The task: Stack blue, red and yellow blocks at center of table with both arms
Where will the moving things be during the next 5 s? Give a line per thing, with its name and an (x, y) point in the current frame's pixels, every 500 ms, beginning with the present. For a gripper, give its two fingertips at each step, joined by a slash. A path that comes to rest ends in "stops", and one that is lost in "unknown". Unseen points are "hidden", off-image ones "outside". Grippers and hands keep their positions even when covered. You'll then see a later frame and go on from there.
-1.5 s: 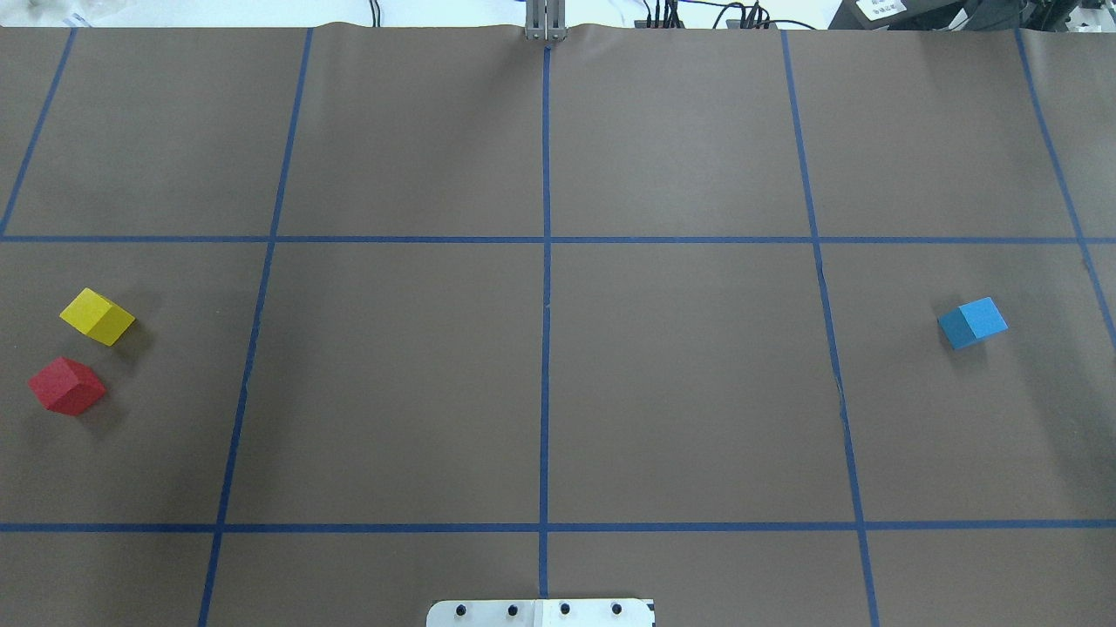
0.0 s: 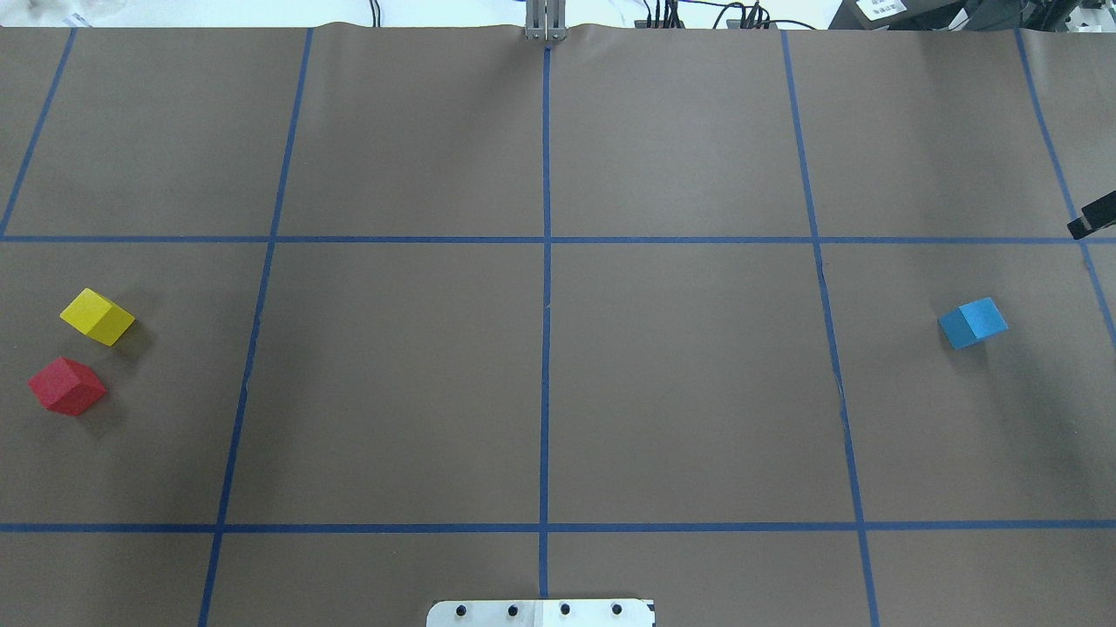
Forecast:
blue block: (973, 322) (973, 322) (973, 322) (973, 322) (968, 318) (912, 265) (731, 258) (565, 289) (554, 304) (547, 316) (545, 322)
robot's right gripper: (1076, 231)/outside (1001, 282)/(1054, 262) (967, 316)/(1019, 298) (955, 332)/(1006, 313) (952, 325)/(982, 313) (899, 273)/(932, 263) (697, 257)/(737, 252) (549, 289)/(587, 291) (535, 310)/(571, 311) (530, 315)/(568, 316) (507, 299)/(572, 303)

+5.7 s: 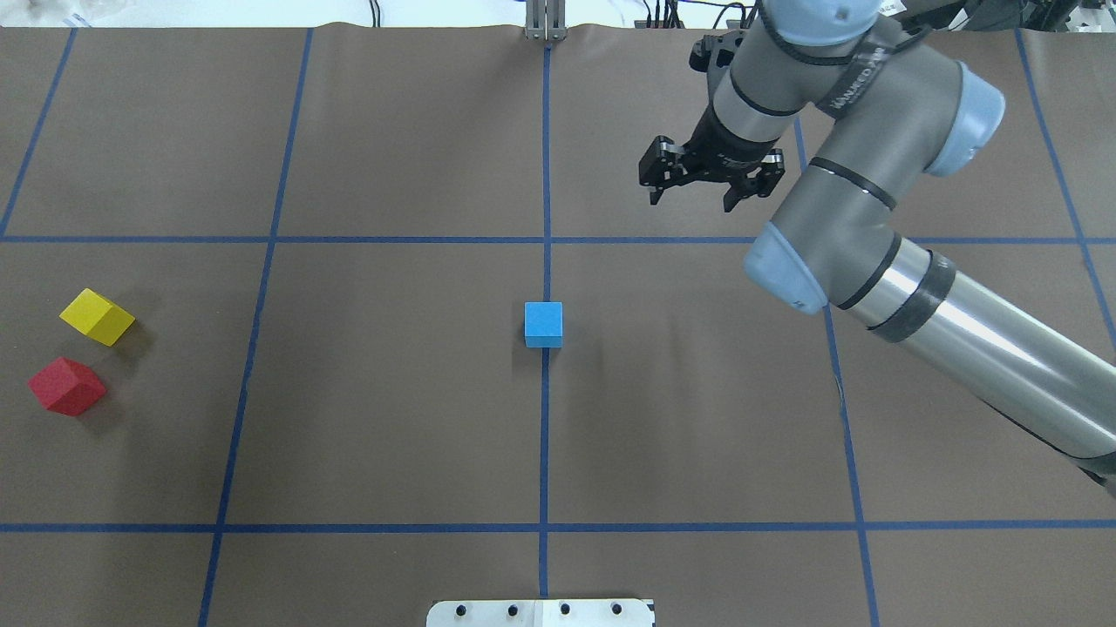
red block: (68, 387) (68, 387) (68, 387) (68, 387) (69, 387) (70, 389) (61, 390) (61, 385) (165, 346) (306, 296) (441, 277)
robot's left gripper: outside outside/(30, 314) outside/(48, 334) (4, 383)/(75, 356) (18, 402)/(89, 376) (29, 406)/(98, 381) (44, 399)/(88, 384) (45, 390)/(87, 382) (103, 357)/(148, 360) (293, 289)/(339, 297) (447, 259)/(489, 269)
robot's right gripper: (651, 200)/(718, 206) (731, 183)/(797, 181) (737, 182)/(803, 179) (739, 182)/(805, 180) (738, 184)/(804, 181) (738, 184)/(804, 181) (738, 185)/(804, 182) (739, 185)/(805, 182) (754, 182)/(820, 180) (819, 170)/(885, 164) (981, 154)/(1045, 142)

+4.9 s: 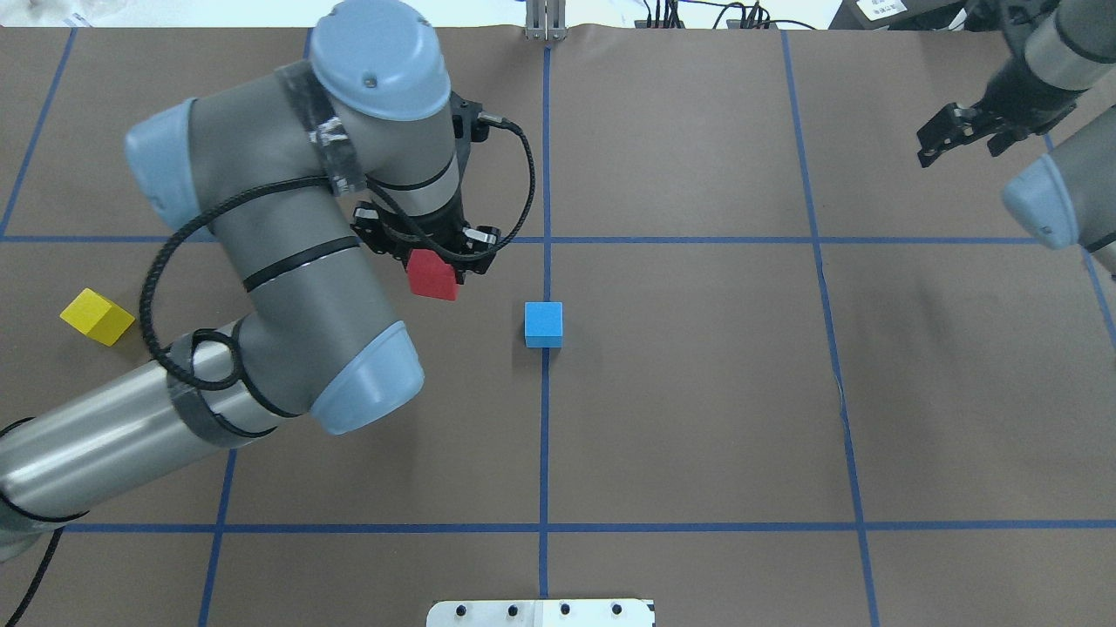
red block: (432, 273) (469, 287) (506, 301) (537, 311) stops
robot's left gripper: (427, 265)/(470, 274) (491, 266)/(531, 272) (517, 307)/(557, 311) (520, 310)/(560, 313) (525, 309)/(563, 311) (513, 304)/(577, 306) (489, 272)/(561, 274) (284, 220)/(355, 237) (110, 243)/(172, 270) (82, 263)/(134, 299) (62, 283)/(114, 317)
robot's right gripper: (942, 157)/(1008, 146) (1091, 173)/outside outside outside outside outside outside outside outside stops

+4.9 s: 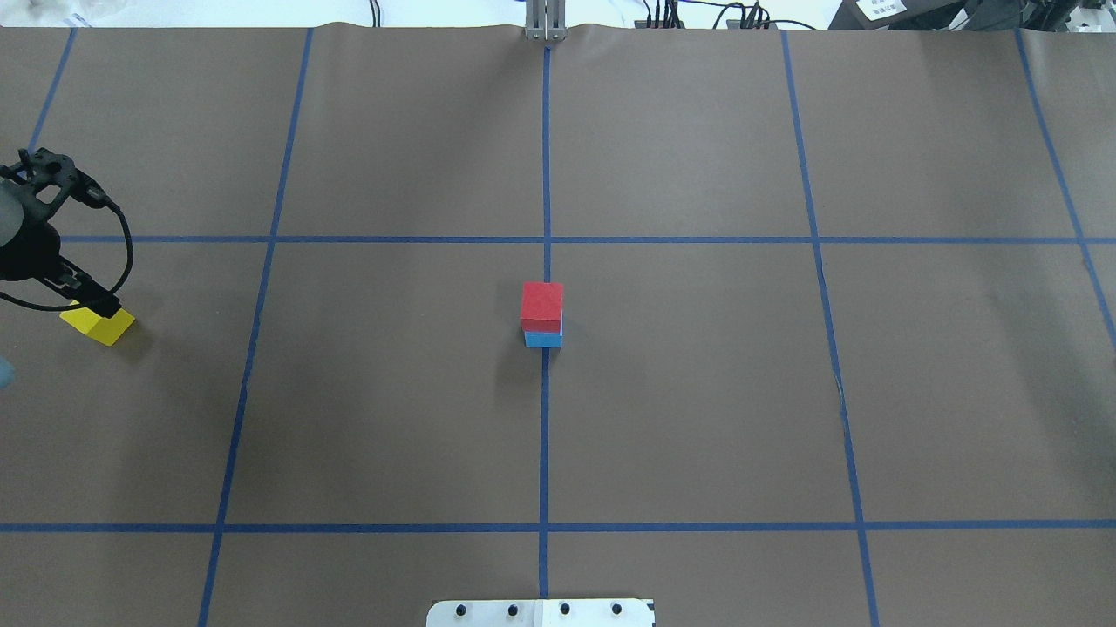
yellow block: (98, 317) (98, 317) (98, 317) (91, 315) (102, 313) (145, 283) (321, 260) (458, 275) (526, 284) stops
robot's left gripper: (65, 279)/(117, 314) (58, 290)/(111, 322) (62, 294)/(113, 325) (67, 296)/(116, 321) (86, 303)/(119, 319) (133, 270)/(172, 285) (300, 246)/(348, 257) (432, 271)/(480, 277) (510, 281)/(555, 285) stops

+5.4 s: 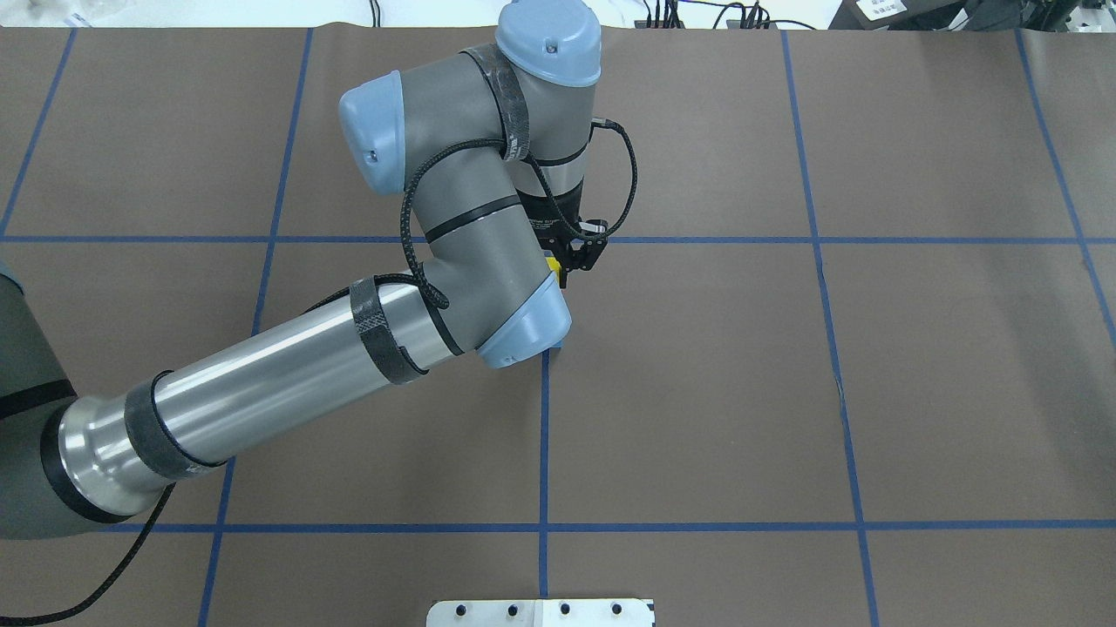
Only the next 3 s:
robot's left gripper: (517, 278)/(560, 282) (512, 280)/(575, 285) (498, 253)/(575, 257) (286, 252)/(372, 265) outside outside outside

